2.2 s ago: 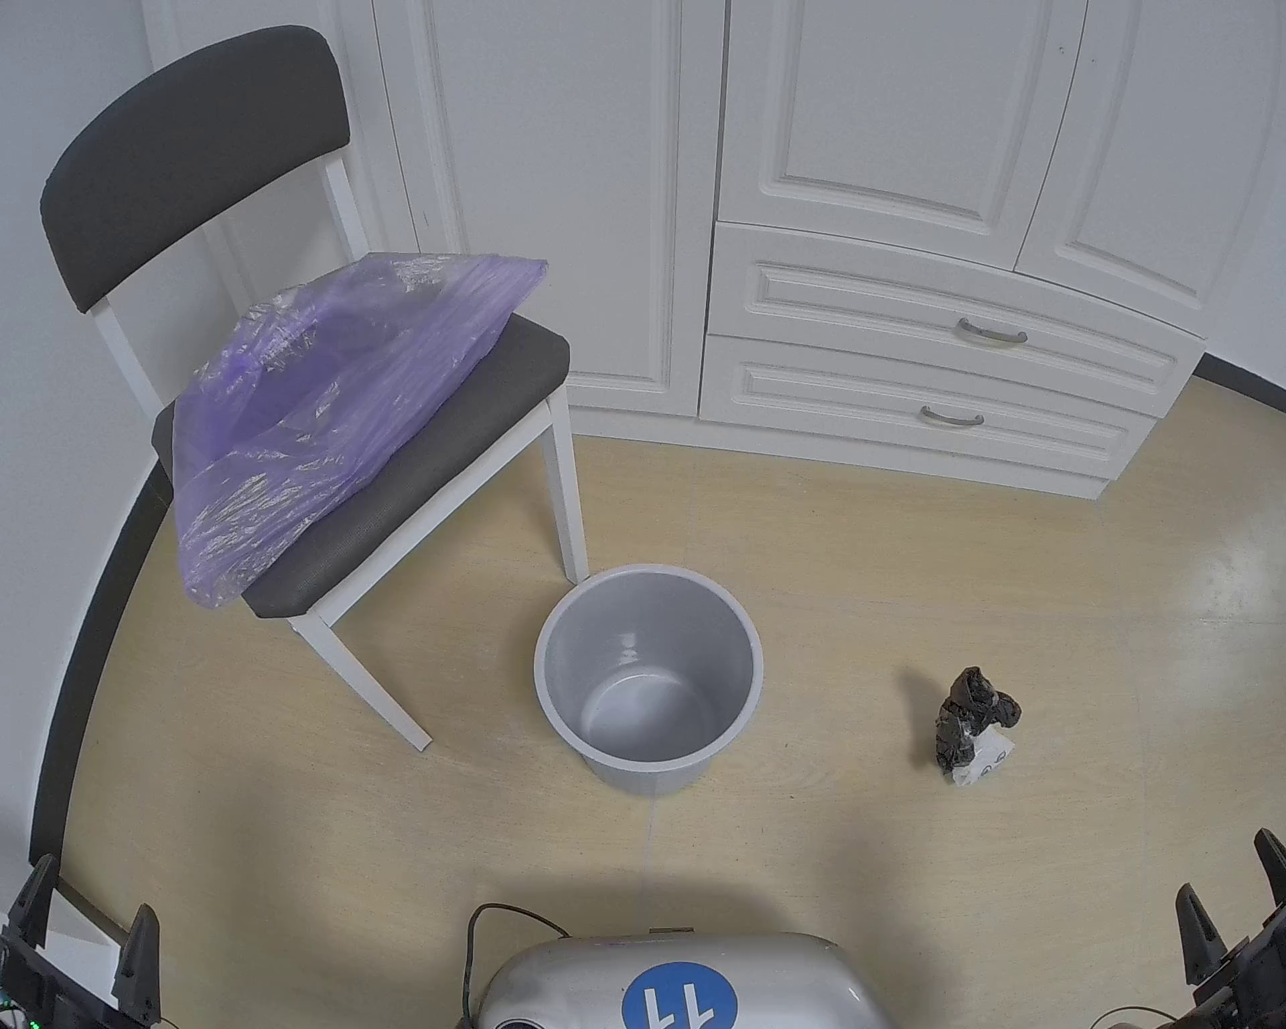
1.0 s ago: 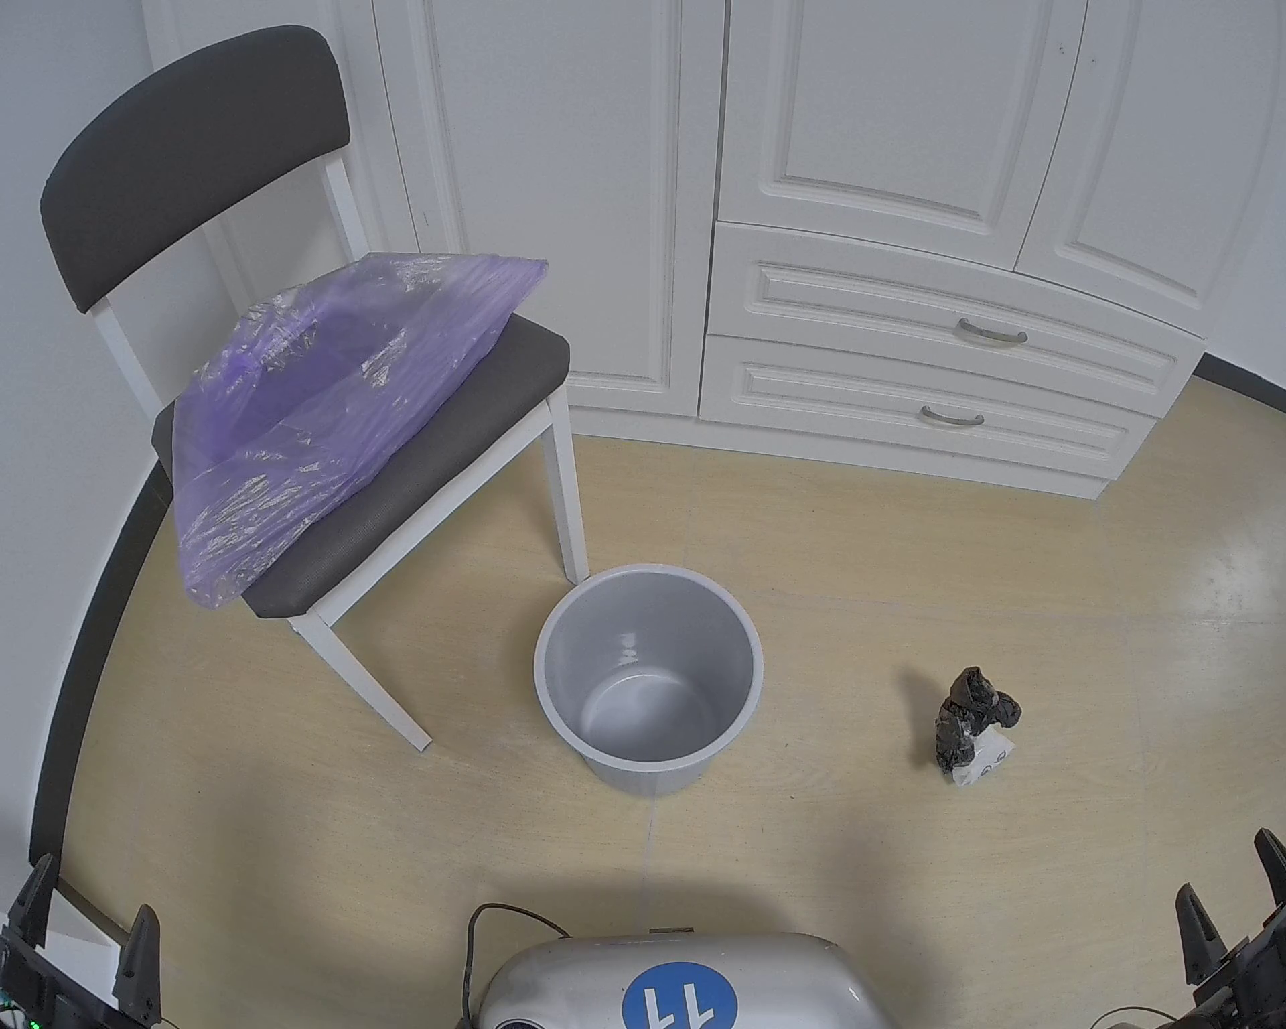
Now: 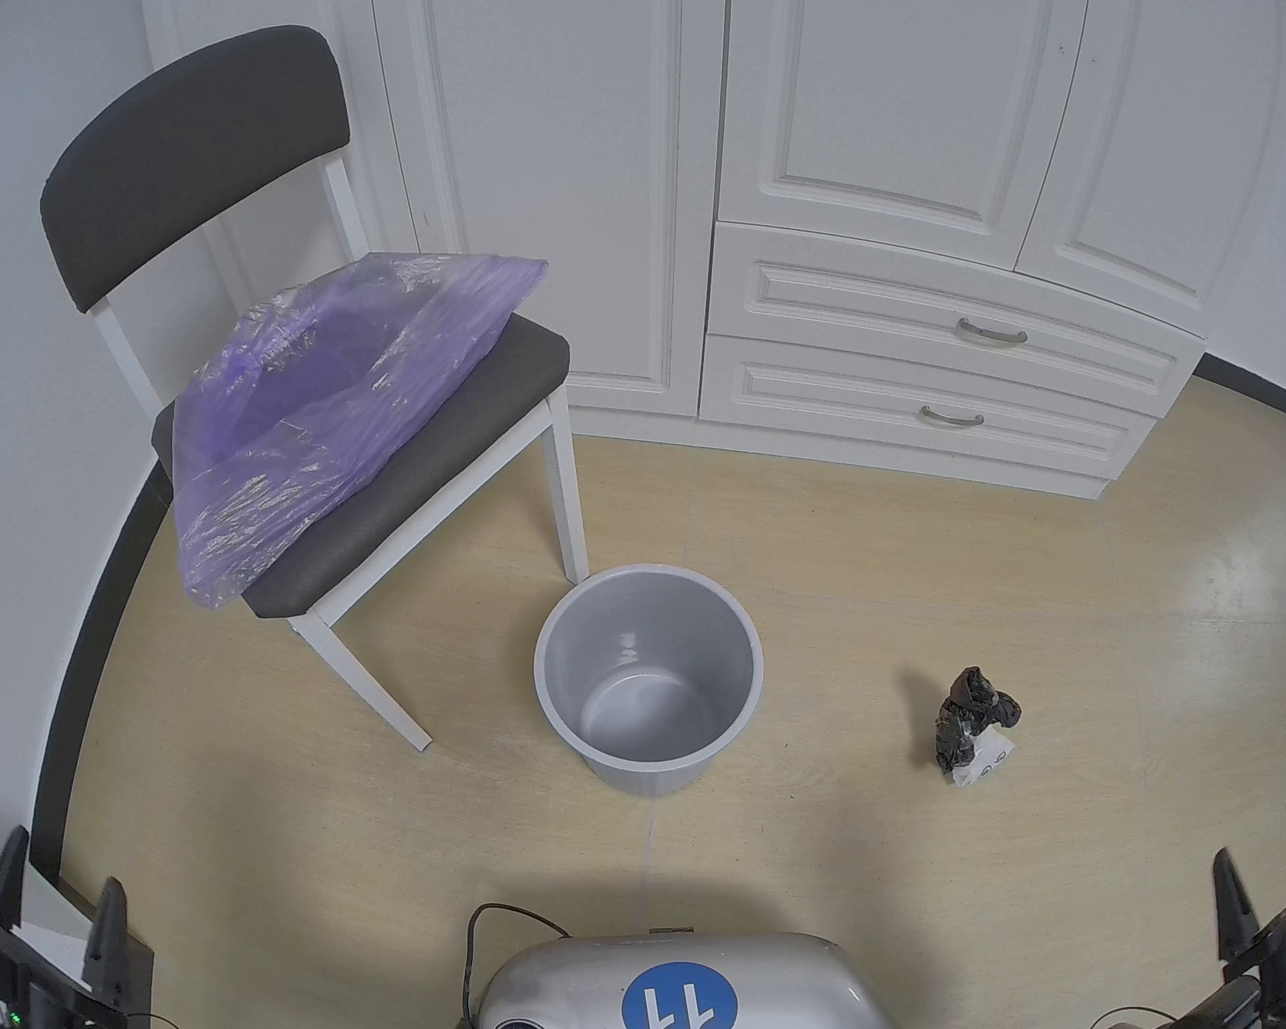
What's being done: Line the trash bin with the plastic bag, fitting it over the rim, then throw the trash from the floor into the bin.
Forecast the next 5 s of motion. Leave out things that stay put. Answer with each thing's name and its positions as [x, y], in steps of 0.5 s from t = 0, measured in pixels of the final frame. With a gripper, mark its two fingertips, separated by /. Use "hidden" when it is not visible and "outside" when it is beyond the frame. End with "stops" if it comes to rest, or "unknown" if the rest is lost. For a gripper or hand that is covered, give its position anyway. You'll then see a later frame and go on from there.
robot's left gripper: [26, 833]/[114, 881] outside/[66, 806] [47, 602]/[145, 646] [137, 534]/[229, 588] [143, 505]/[232, 555] [115, 491]/[203, 538] [122, 493]/[211, 541] [134, 497]/[224, 547] [134, 504]/[223, 553] [115, 479]/[203, 523] [85, 382]/[176, 403]
robot's right gripper: [1220, 855]/outside [1257, 794]/outside [1264, 618]/outside [1225, 572]/[1279, 545] [1220, 569]/[1275, 542] [1218, 569]/[1273, 543] [1221, 562]/[1276, 537] [1221, 562]/[1276, 537] [1221, 562]/[1275, 536] [1228, 559]/[1281, 534] [1232, 551]/[1284, 528]

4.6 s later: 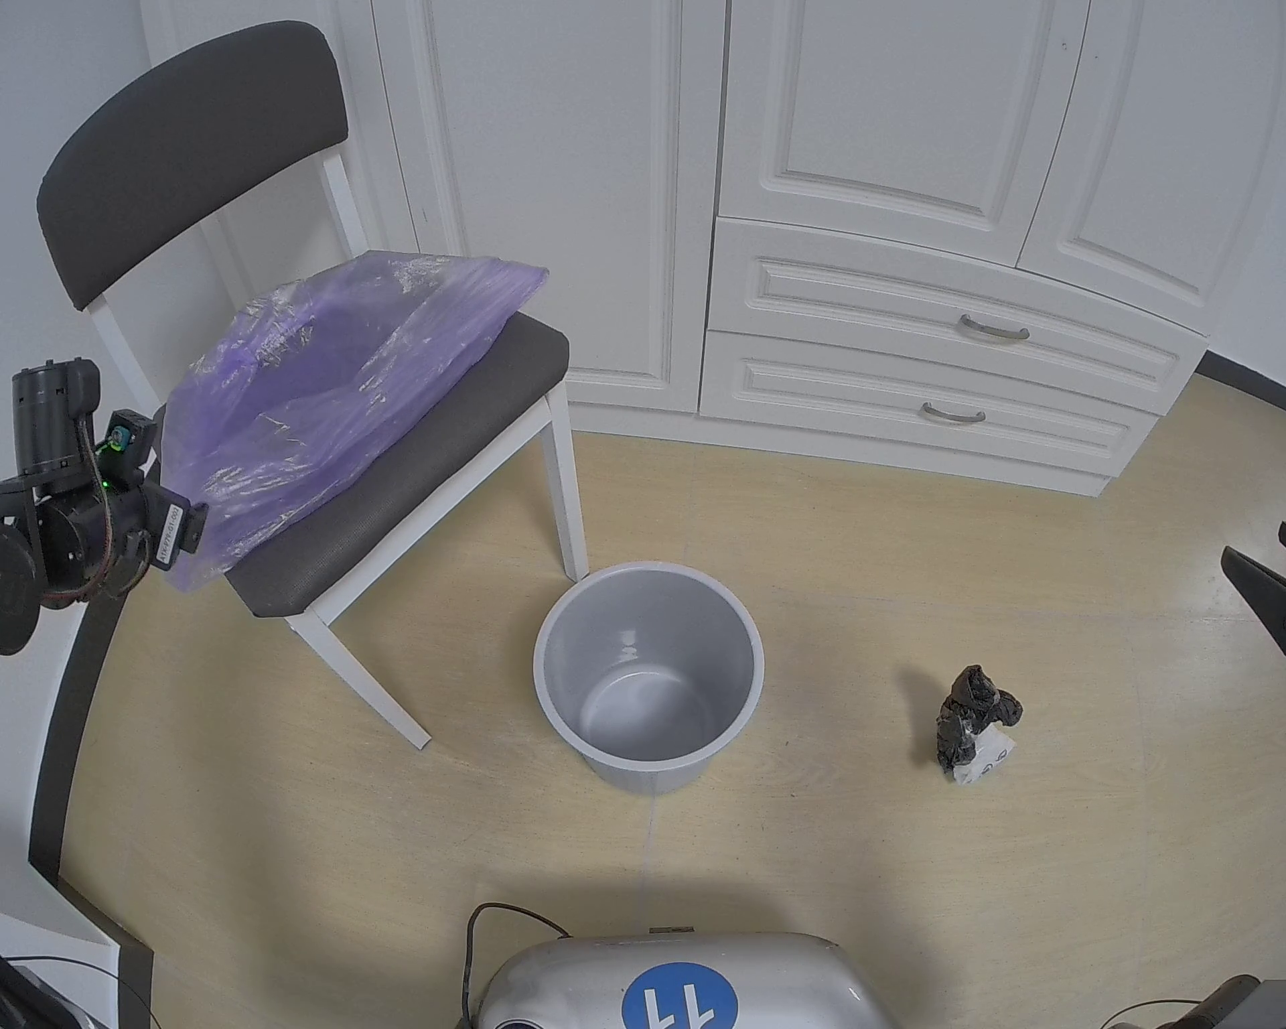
purple plastic bag: [332, 394] [333, 395] [335, 395] [336, 396] [336, 396] [336, 396] [337, 394] [344, 382] [346, 380] [347, 381] [368, 397]
robot's left gripper: [109, 465]/[197, 506] [86, 379]/[178, 398] [158, 444]/[259, 481] [221, 434]/[320, 481] [211, 442]/[303, 492] [198, 458]/[287, 510] [202, 442]/[288, 496] [234, 392]/[322, 441] [240, 402]/[313, 446] [286, 405]/[291, 408] [327, 444]/[332, 447]
robot's right gripper: [1230, 555]/[1283, 531] [1232, 550]/[1285, 528] [1234, 547]/outside [1233, 545]/outside [1230, 546]/[1284, 528] [1228, 547]/[1283, 529] [1229, 545]/[1284, 528] [1231, 543]/[1285, 527] [1232, 542]/outside [1232, 541]/outside [1255, 527]/outside

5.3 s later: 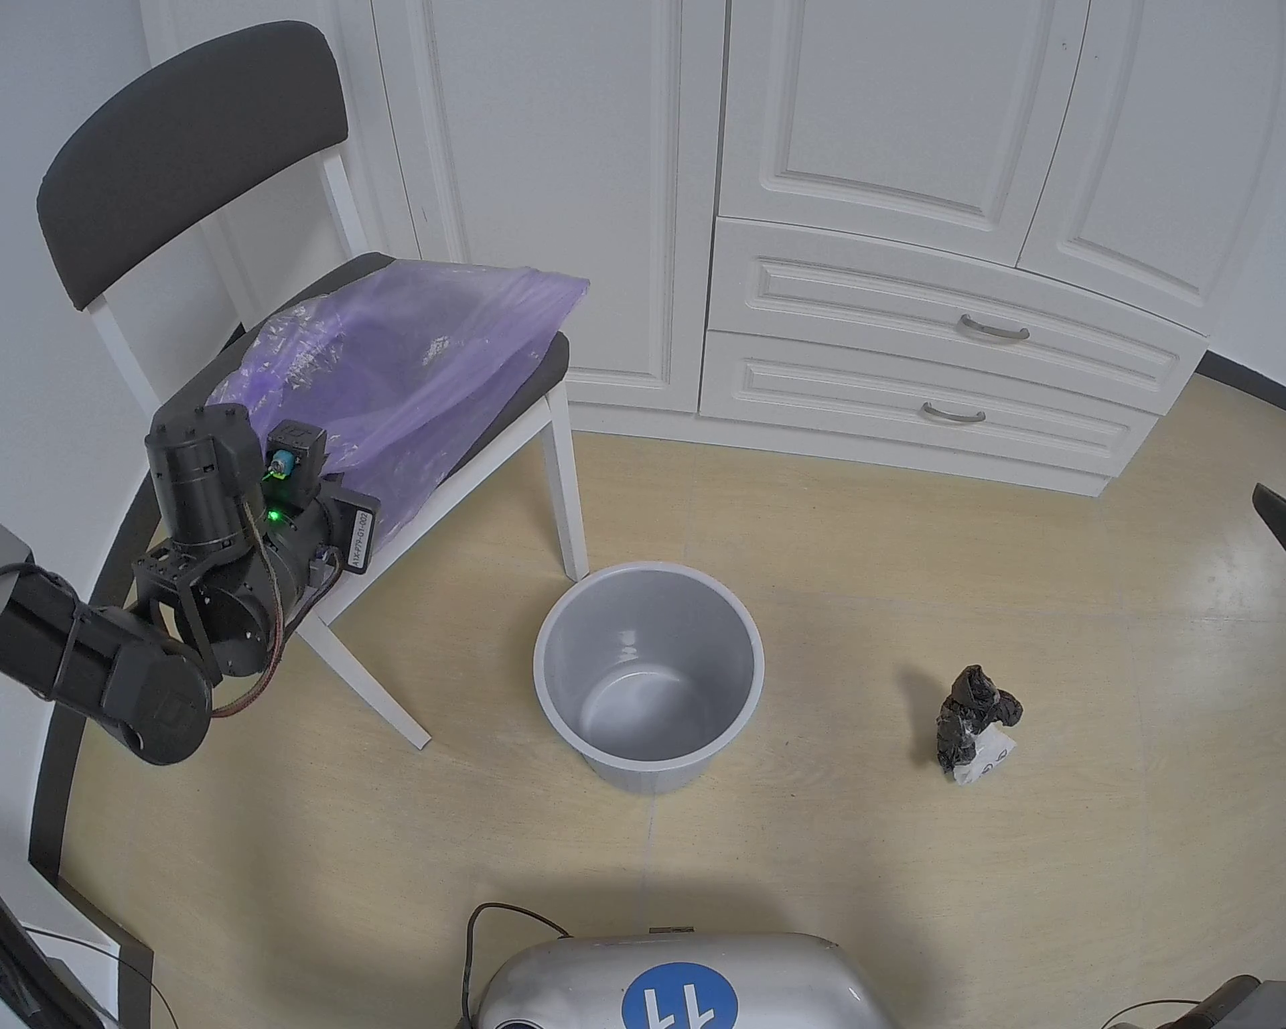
purple plastic bag: [384, 408] [431, 430] [508, 461] [588, 477] [623, 490] [611, 501] [601, 508] [618, 521] [635, 533] [621, 503] [585, 450]
robot's left gripper: [330, 462]/[337, 464] [377, 437]/[384, 438] [491, 378]/[499, 377] [493, 303]/[502, 301] [503, 286]/[512, 285] [509, 271]/[519, 268] [518, 263]/[529, 261] [541, 270]/[552, 268] [563, 281]/[575, 280] [535, 244]/[548, 241] [451, 162]/[462, 157]
robot's right gripper: [1260, 493]/outside [1137, 505]/[1192, 492] [916, 656]/[1013, 613] [792, 780]/[901, 725] [743, 721]/[850, 710] [684, 645]/[769, 688] [674, 697]/[750, 730] [646, 723]/[719, 752] [633, 701]/[709, 727] [651, 655]/[728, 681] [681, 622]/[754, 652]

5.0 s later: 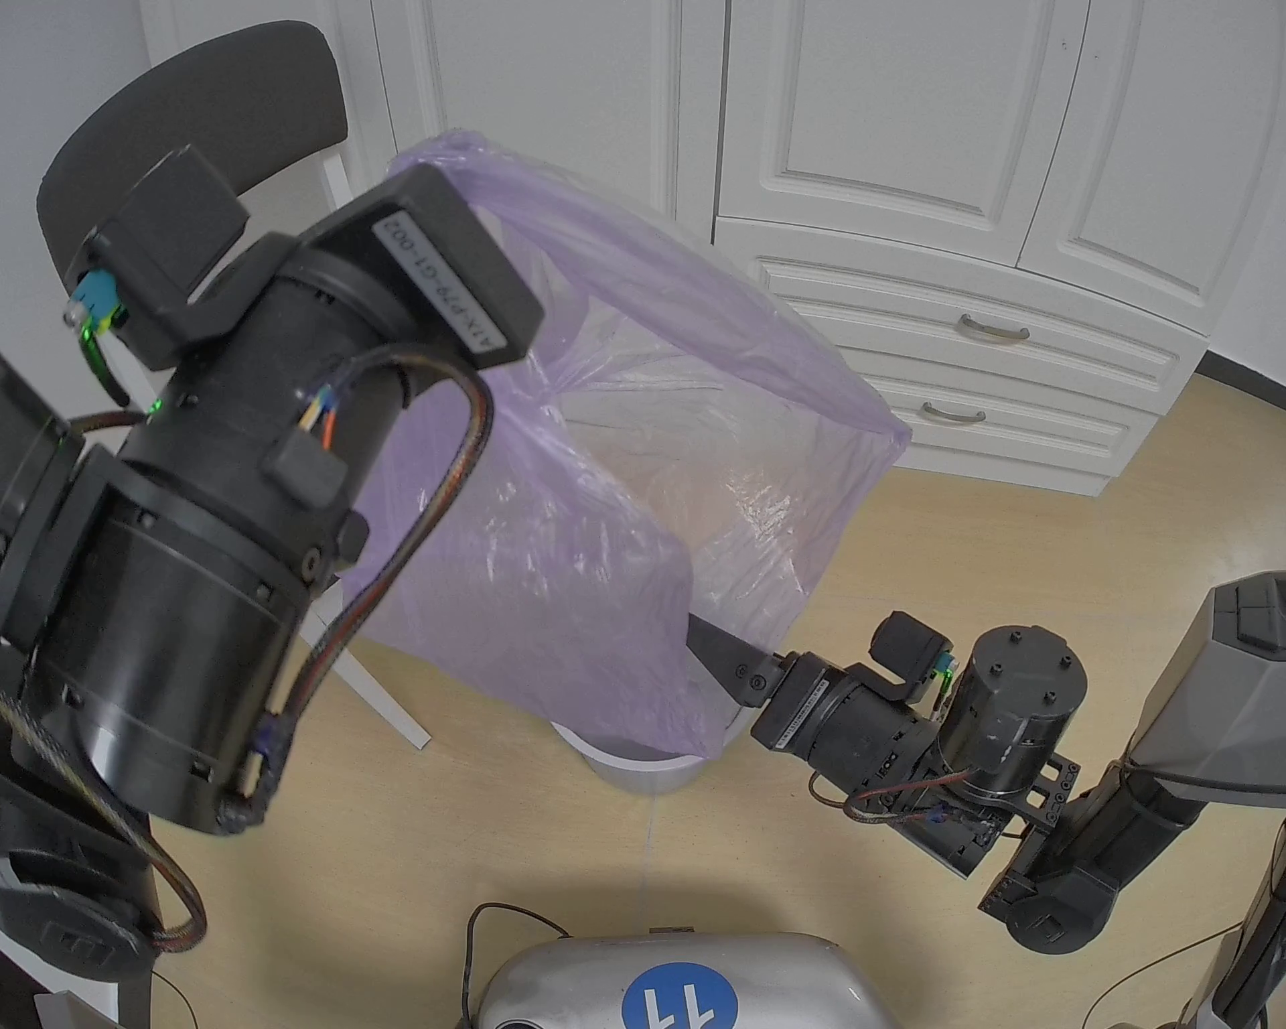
purple plastic bag: [585, 450] [574, 456] [569, 457] [593, 440] [615, 416] [619, 416] [646, 473] [673, 529] [718, 603] [804, 705] [783, 658]
robot's left gripper: [451, 162]/[462, 157] [466, 132]/[478, 125] [475, 126]/[487, 119] [486, 116]/[498, 109] [458, 118]/[470, 111] [454, 121]/[465, 114] [462, 134]/[473, 128] [480, 223]/[491, 219] [520, 379]/[530, 379] [588, 571]/[596, 573] [519, 527]/[526, 528]
robot's right gripper: [681, 622]/[754, 652] [653, 608]/[722, 648] [620, 634]/[692, 670] [654, 544]/[719, 593] [722, 476]/[780, 535] [738, 459]/[795, 519] [765, 496]/[768, 500] [781, 511]/[786, 512] [862, 645]/[867, 645] [971, 701]/[976, 698] [1024, 711]/[1028, 708]

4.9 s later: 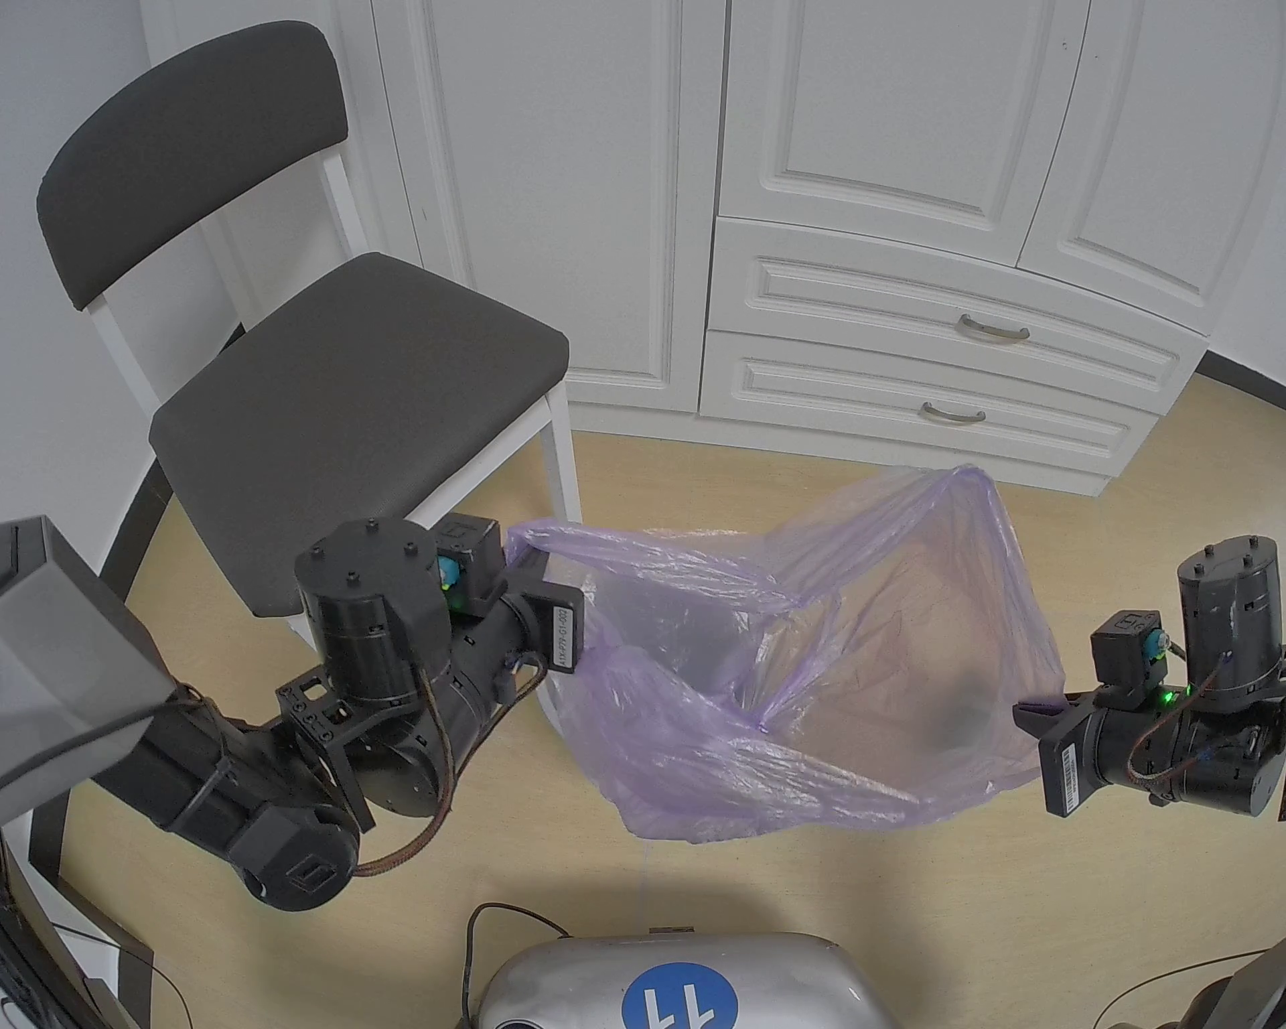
purple plastic bag: [790, 661] [756, 645] [723, 629] [698, 621] [686, 626] [674, 631] [672, 633] [668, 628] [667, 627] [681, 618] [701, 586]
robot's left gripper: [532, 537]/[539, 539] [464, 488]/[471, 489] [477, 472]/[485, 473] [511, 445]/[518, 445] [510, 459]/[517, 459] [514, 461]/[521, 461] [523, 459]/[530, 459] [518, 451]/[525, 451] [516, 449]/[523, 448] [515, 445]/[522, 444] [480, 432]/[487, 431]
robot's right gripper: [1020, 712]/[1024, 708] [1006, 684]/[1011, 681] [914, 691]/[919, 688] [868, 724]/[873, 722] [849, 737]/[853, 735] [799, 761]/[883, 725] [766, 757]/[850, 727] [772, 714]/[855, 696] [767, 704]/[849, 689] [814, 681]/[818, 680] [883, 595]/[887, 595]

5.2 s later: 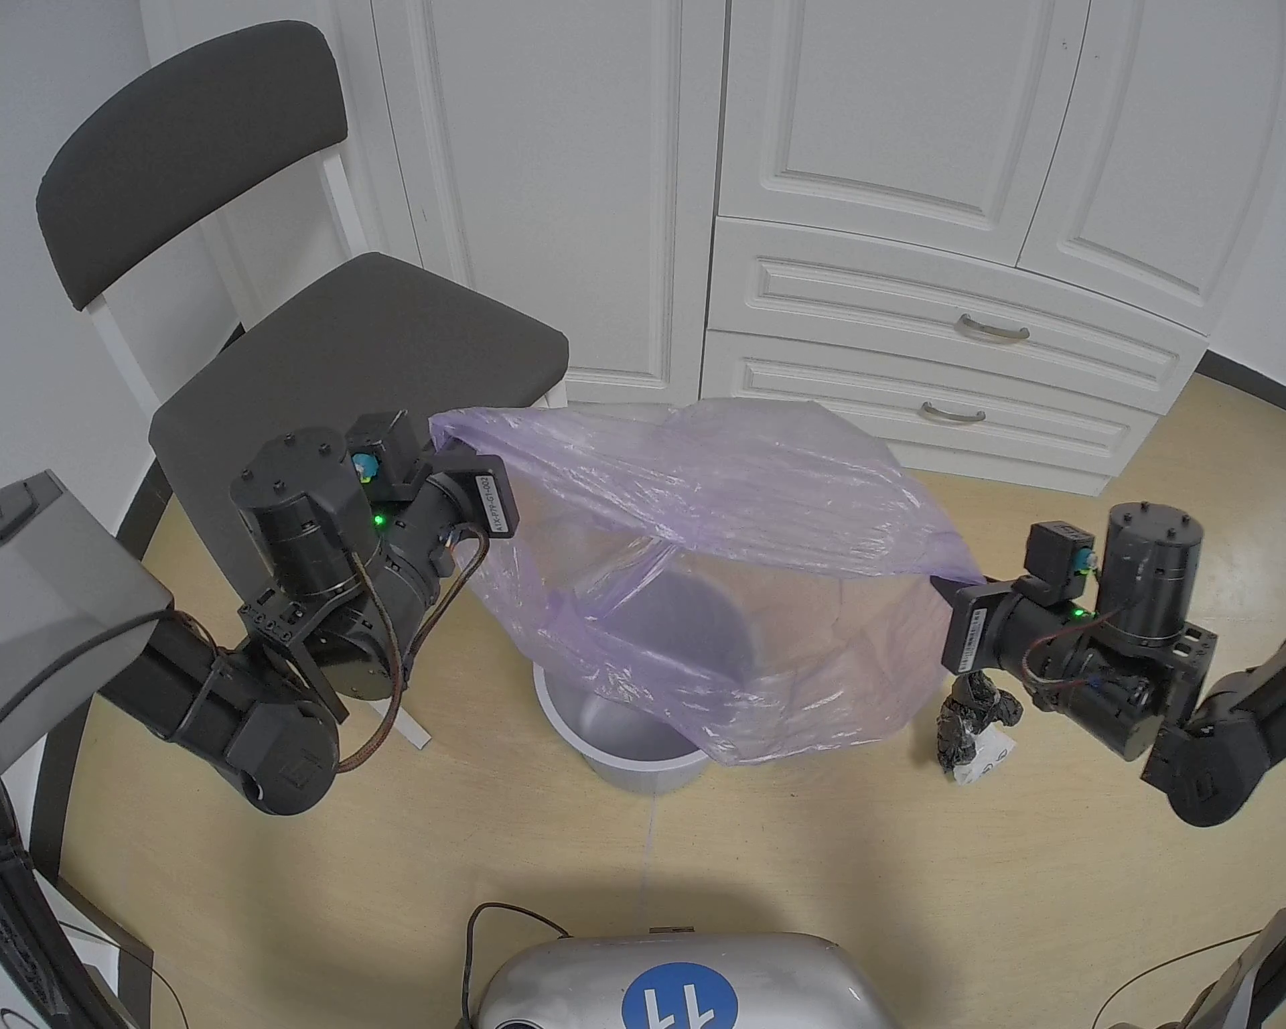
purple plastic bag: [709, 569] [716, 585] [722, 601] [725, 596] [724, 559] [723, 554] [723, 598] [723, 641] [693, 624] [711, 578] [717, 575]
robot's left gripper: [463, 422]/[470, 421] [445, 456]/[451, 457] [405, 452]/[410, 453] [391, 443]/[397, 444] [387, 438]/[393, 439] [514, 377]/[521, 380] [684, 427]/[691, 432] [658, 526]/[664, 529] [502, 470]/[508, 471] [446, 472]/[452, 474] [413, 473]/[419, 475]
robot's right gripper: [937, 574]/[941, 574] [1009, 591]/[1014, 589] [1022, 628]/[1028, 625] [1034, 624]/[1039, 621] [1044, 614]/[1049, 611] [991, 539]/[996, 534] [910, 506]/[915, 501] [784, 602]/[790, 599] [876, 579]/[882, 577] [953, 576]/[957, 574] [987, 586]/[992, 583]

